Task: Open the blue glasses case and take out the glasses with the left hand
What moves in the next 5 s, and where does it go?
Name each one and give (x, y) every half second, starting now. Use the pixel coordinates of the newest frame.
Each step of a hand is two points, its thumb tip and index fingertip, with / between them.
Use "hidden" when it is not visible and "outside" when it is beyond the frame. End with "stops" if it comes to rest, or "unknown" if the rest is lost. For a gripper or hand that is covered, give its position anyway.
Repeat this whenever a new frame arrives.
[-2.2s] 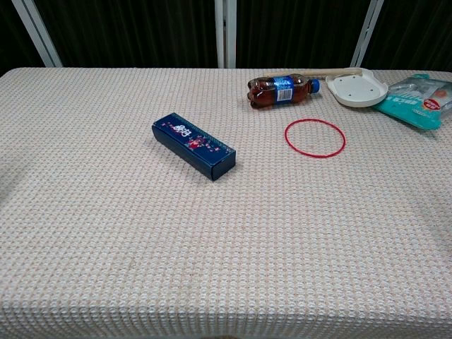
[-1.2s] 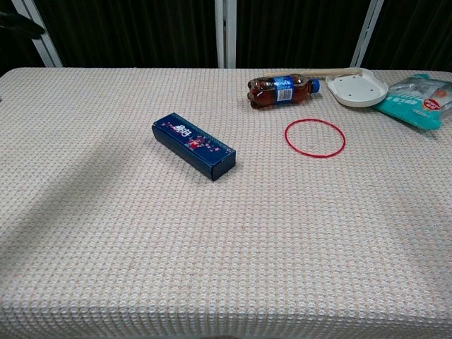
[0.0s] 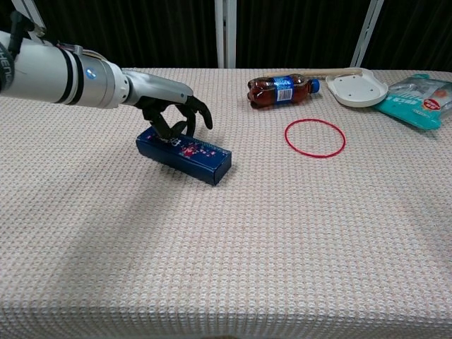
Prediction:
blue glasses case: (184, 155) (174, 160) (172, 160) (172, 160) (170, 159) (166, 152) (165, 139) (166, 139) (166, 140) (169, 144) (152, 151)
round wire-frame glasses: hidden hidden hidden hidden hidden hidden (165, 147) (165, 147) (165, 147) (163, 149) (140, 151)
left robot hand: (184, 123)/(189, 138) (163, 146)/(183, 125) (163, 157)/(183, 133) (167, 164)/(181, 145) (167, 161)/(177, 144) (163, 145)/(174, 134) (153, 109)/(169, 110) (164, 105)/(178, 114) (177, 124)/(189, 136) (172, 143)/(181, 154) (132, 141)/(139, 157)

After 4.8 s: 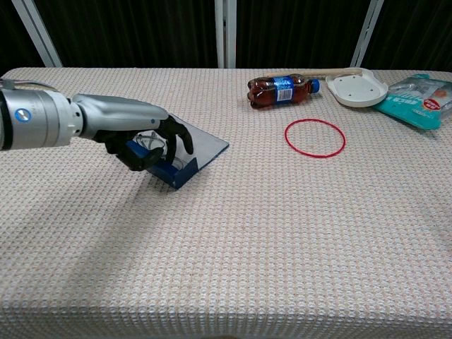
blue glasses case: (172, 148) (121, 154) (121, 154) (130, 170) (134, 183) (134, 183) (134, 183) (133, 183) (134, 180) (160, 140) (167, 133)
round wire-frame glasses: (159, 153) (112, 147) (112, 147) (126, 156) (146, 166) (146, 166) (146, 166) (145, 166) (145, 160) (165, 121) (150, 153)
left robot hand: (161, 150)/(168, 164) (88, 128)/(95, 145) (95, 101)/(103, 118) (133, 112)/(139, 130) (167, 131)/(171, 145) (156, 148)/(162, 144) (154, 153)/(159, 146) (151, 152)/(154, 146) (151, 147)/(150, 143) (167, 107)/(167, 101) (177, 106)/(177, 101)

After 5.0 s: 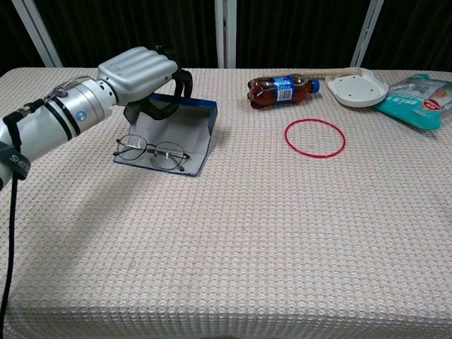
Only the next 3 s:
blue glasses case: (167, 133) (167, 141) (167, 141) (167, 141) (167, 141) (165, 143) (164, 144)
round wire-frame glasses: (150, 153) (149, 155) (149, 155) (149, 155) (148, 156) (144, 154) (116, 152)
left robot hand: (177, 106)/(177, 101) (184, 114)/(197, 93) (154, 136)/(166, 129) (148, 155)/(157, 145) (148, 155)/(152, 150) (142, 151)/(144, 149) (110, 148)/(113, 146)

